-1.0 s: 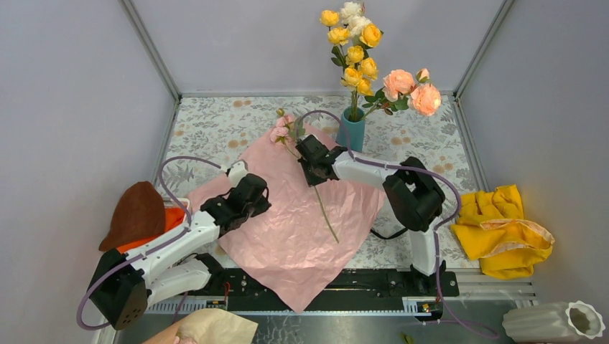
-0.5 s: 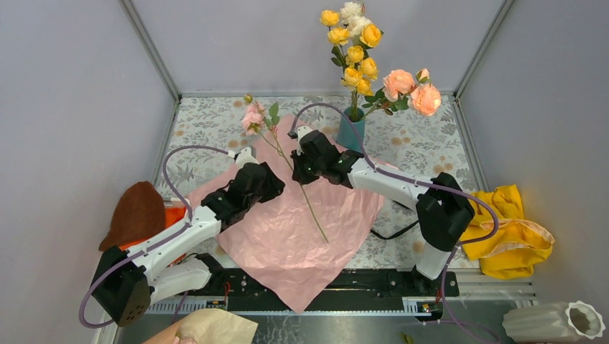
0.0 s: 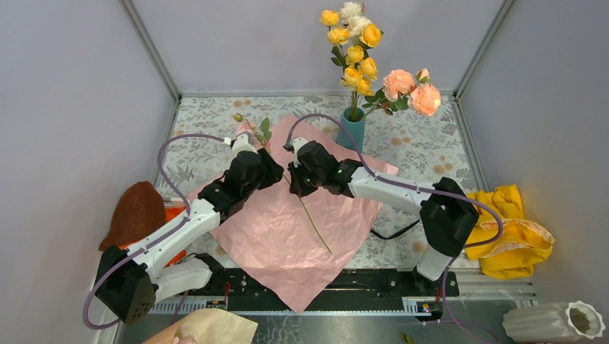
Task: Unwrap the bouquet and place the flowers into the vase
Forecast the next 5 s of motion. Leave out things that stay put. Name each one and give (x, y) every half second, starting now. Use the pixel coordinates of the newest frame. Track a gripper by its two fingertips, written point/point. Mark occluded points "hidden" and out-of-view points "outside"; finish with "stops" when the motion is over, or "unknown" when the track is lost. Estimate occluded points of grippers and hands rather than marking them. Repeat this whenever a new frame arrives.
pink rose stem: (284, 176) (285, 181) (290, 184) (300, 197) (301, 198) (301, 198) (297, 147) (296, 94) (316, 48) (335, 29) (331, 41)
robot's left gripper: (271, 171)/(282, 167) (280, 173)/(280, 173) (280, 177)/(280, 177) (273, 181)/(273, 181) (233, 169)/(234, 168) (233, 179)/(234, 178) (233, 181)/(235, 180) (232, 182)/(233, 181) (231, 186)/(232, 185) stops
robot's right gripper: (292, 190)/(292, 190) (291, 189)/(291, 189) (292, 188)/(293, 188) (288, 178)/(296, 174) (278, 185)/(286, 180) (280, 184)/(286, 179) (285, 175)/(285, 175) (298, 81)/(298, 81) (328, 33)/(328, 33) (341, 4)/(341, 4) (337, 26)/(337, 26)

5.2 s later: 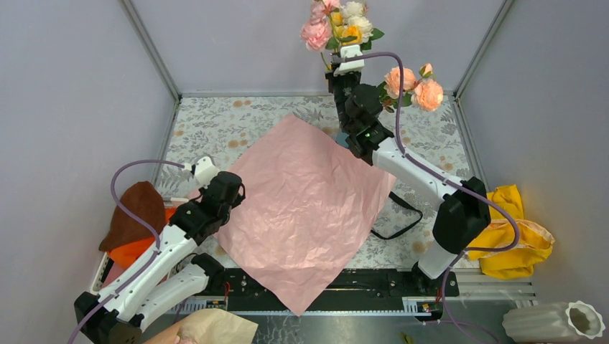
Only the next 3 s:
pink rose stem: (327, 52) (342, 65) (337, 76) (331, 82) (318, 89) stops
robot's right gripper: (337, 55)/(337, 55) (353, 78)/(353, 78) (349, 90)/(367, 91) (344, 97)/(375, 97) (355, 96)/(388, 94) (405, 96)/(438, 101) (417, 97)/(449, 107)

